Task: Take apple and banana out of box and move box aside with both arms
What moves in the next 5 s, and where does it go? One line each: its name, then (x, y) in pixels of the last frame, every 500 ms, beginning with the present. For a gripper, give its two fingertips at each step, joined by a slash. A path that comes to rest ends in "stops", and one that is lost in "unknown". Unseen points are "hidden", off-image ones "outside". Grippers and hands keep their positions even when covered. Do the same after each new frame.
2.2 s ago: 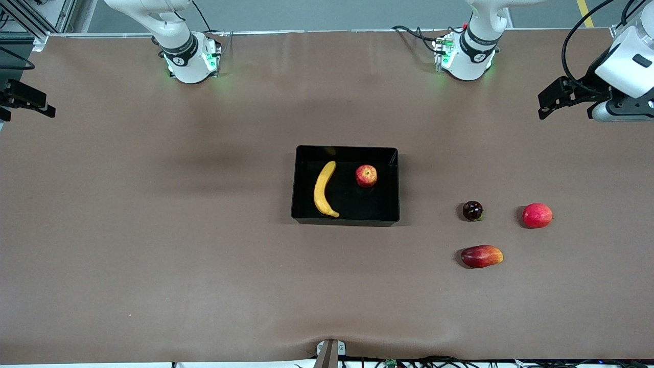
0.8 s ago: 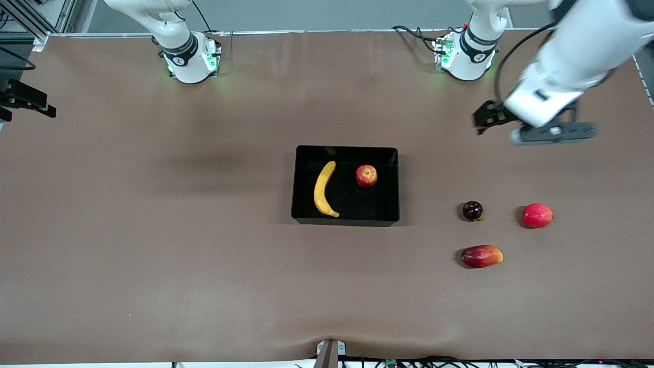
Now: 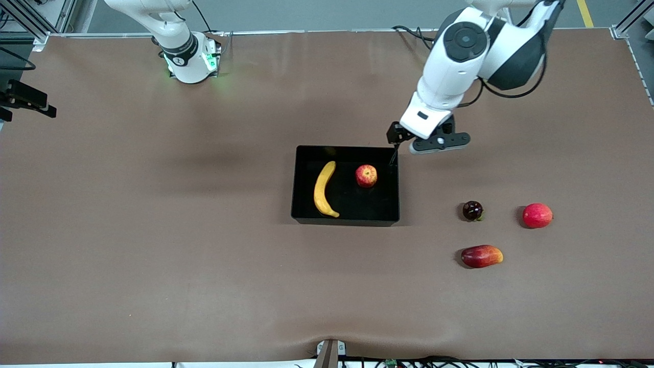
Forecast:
red apple: (366, 176) (366, 176) (366, 176) (366, 176) (366, 176) hidden hidden hidden (468, 198) (486, 205) (508, 213)
robot's left gripper: (396, 147)/(428, 142) (378, 148)/(407, 143) (364, 156)/(392, 151) (353, 167)/(380, 159) (355, 170)/(381, 162) (353, 180)/(377, 171) (356, 181)/(374, 175) (381, 191)/(402, 184) (441, 195)/(466, 190) (497, 202)/(521, 197) (499, 216)/(521, 212)

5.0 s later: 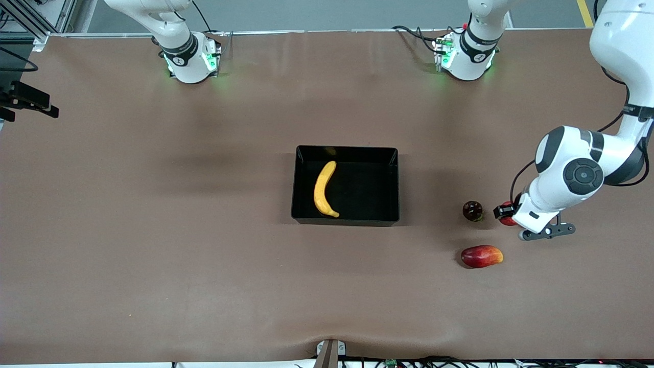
robot's left gripper: (500, 216)/(521, 212) (493, 223)/(514, 221) (491, 225)/(516, 222) (492, 230)/(522, 227) (458, 215)/(490, 210) (391, 193)/(422, 186) (354, 183)/(384, 174) (332, 178)/(362, 170) (321, 187)/(348, 181) (315, 189)/(341, 185) (315, 190)/(342, 188)

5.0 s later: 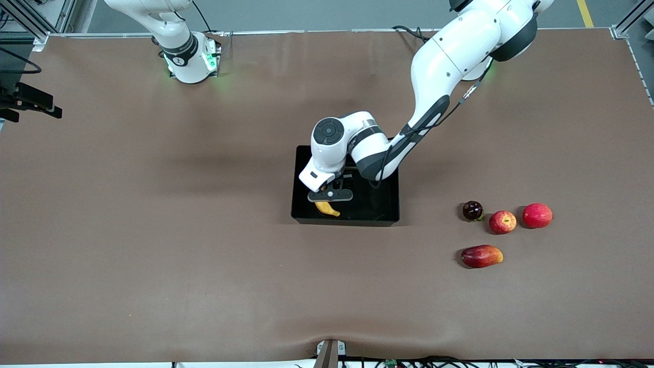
yellow banana: (324, 190) (325, 190) (327, 190) (327, 190) (327, 190) (327, 190) (327, 190) (331, 192) (388, 219) (444, 246) (505, 258)
robot's left gripper: (315, 190)/(342, 189) (316, 191)/(343, 191) (318, 194)/(345, 195) (313, 197)/(340, 196) (306, 196)/(332, 193) (309, 199)/(335, 195) (314, 203)/(326, 202) (314, 198)/(327, 197) (342, 219)/(356, 218) (423, 247)/(438, 248) (502, 253)/(516, 259)
robot's right gripper: (20, 118)/(60, 114) (20, 118)/(60, 114) (20, 118)/(60, 114) (20, 118)/(60, 114) (20, 118)/(60, 114) (20, 118)/(60, 114) (20, 118)/(60, 114) (21, 119)/(61, 115) (45, 137)/(81, 133) (116, 135)/(151, 135) (193, 156)/(227, 154)

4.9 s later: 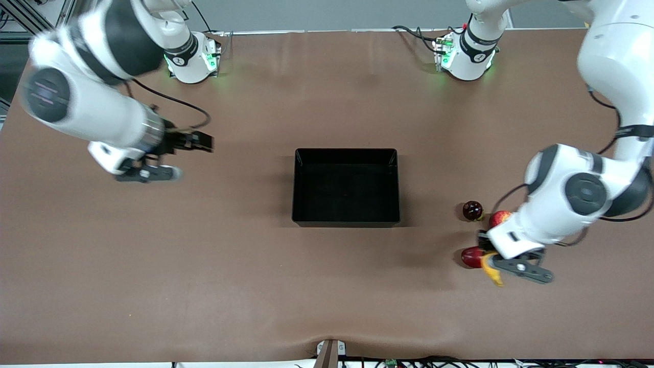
yellow banana: (496, 258) (537, 260) (533, 262) stops
black box: (346, 187) (346, 187) (346, 187) (346, 187) (345, 188) (327, 193) (270, 192) (201, 188) (154, 189) stops
robot's left gripper: (484, 253)/(499, 258) (529, 255)/(542, 263) (523, 259)/(535, 267) (518, 258)/(529, 266) (509, 257)/(529, 270) (520, 249)/(551, 265) (525, 240)/(558, 256) (528, 231)/(564, 243) (525, 215)/(563, 224) (520, 207)/(558, 213) (525, 199)/(564, 203)
robot's right gripper: (176, 150)/(211, 148) (240, 174)/(271, 174) (272, 188)/(300, 188) (283, 189)/(305, 189) (294, 191)/(296, 191) (282, 194)/(283, 194) (223, 187)/(225, 187) (140, 183)/(142, 183) (102, 192)/(103, 192) (107, 195)/(108, 195) (100, 187)/(115, 185)

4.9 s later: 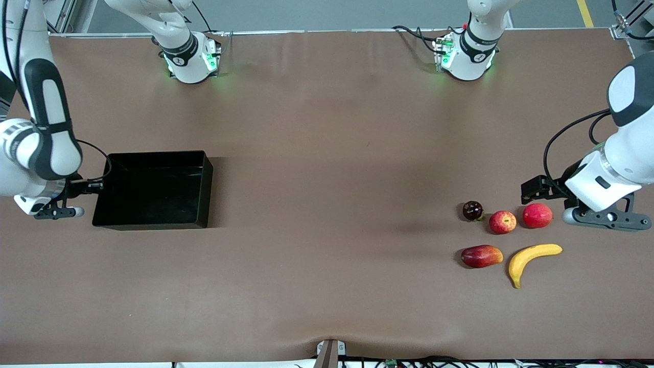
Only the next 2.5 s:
robot's left gripper: (524, 201)/(563, 206) (531, 190)/(572, 191) (539, 183)/(582, 183) (540, 156)/(585, 154) (534, 132)/(578, 130) (544, 118)/(588, 117)
robot's right gripper: (102, 191)/(113, 190) (76, 182)/(101, 175) (50, 177)/(79, 159) (16, 133)/(55, 115) (5, 94)/(47, 93) (17, 95)/(59, 98)

